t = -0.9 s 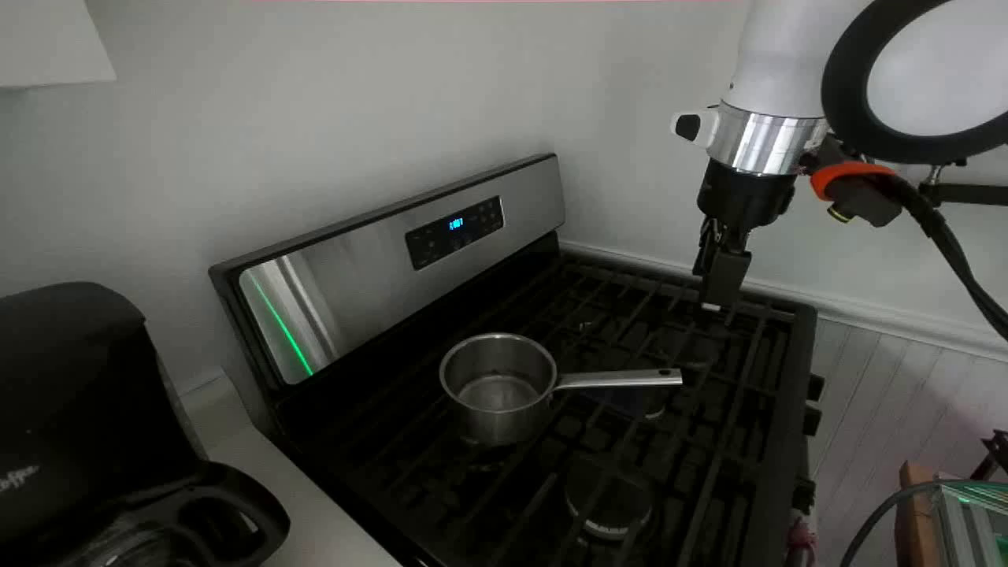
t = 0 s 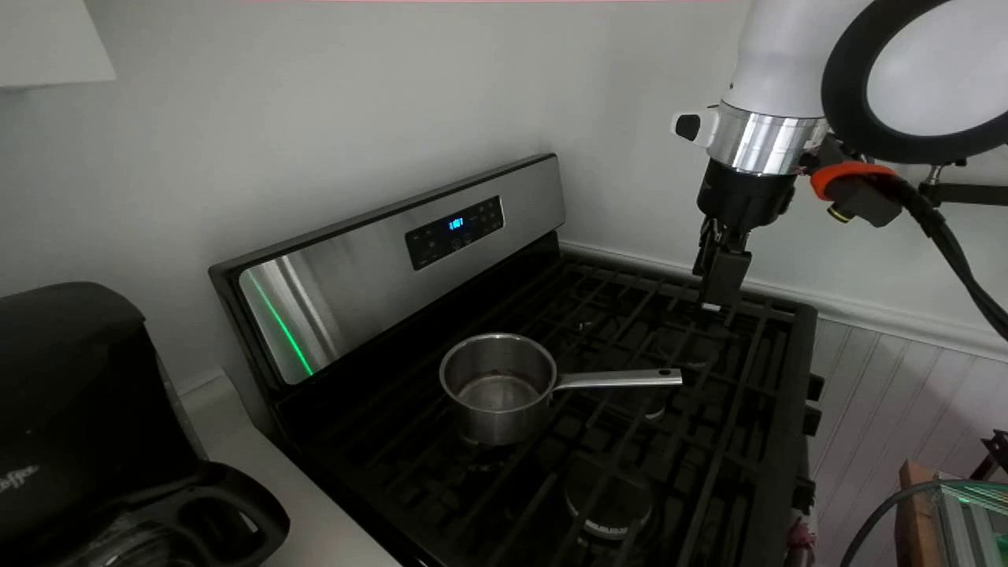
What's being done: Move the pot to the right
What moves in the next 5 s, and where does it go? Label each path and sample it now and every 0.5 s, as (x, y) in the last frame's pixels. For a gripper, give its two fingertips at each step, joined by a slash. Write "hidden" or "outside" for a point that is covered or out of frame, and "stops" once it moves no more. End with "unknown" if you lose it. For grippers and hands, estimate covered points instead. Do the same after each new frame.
stainless steel saucepan: (513, 387) (513, 387) (513, 387) (513, 387) (513, 387) (514, 388) (518, 391) (522, 394) (534, 397) (559, 403) (586, 418)
gripper: (701, 275)/(701, 318) (693, 303)/(699, 348) (670, 328)/(683, 376) (636, 338)/(646, 379) (619, 346)/(632, 394) (620, 374)/(628, 398) (617, 372)/(622, 387) (621, 369)/(627, 383) (637, 370)/(646, 383) (658, 356)/(670, 369) (682, 360)/(696, 373)

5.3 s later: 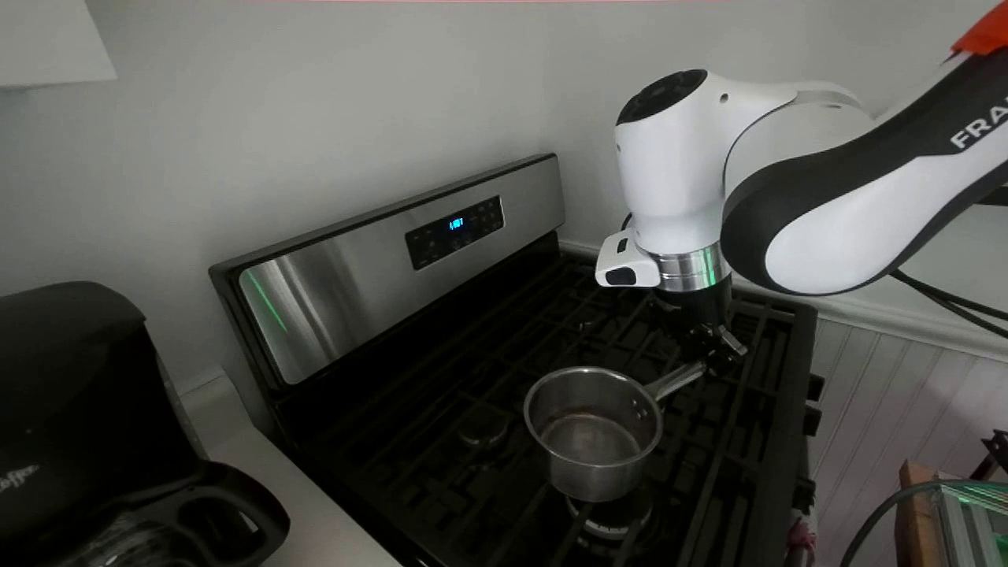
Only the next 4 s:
stainless steel saucepan: (603, 428) (623, 436) (635, 439) stops
gripper: (694, 364)/(711, 377) (709, 365)/(727, 377) (712, 365)/(731, 377) (715, 364)/(744, 382) (705, 350)/(766, 385) (686, 328)/(751, 365) (662, 314)/(729, 354) (655, 305)/(721, 347) (653, 298)/(719, 340)

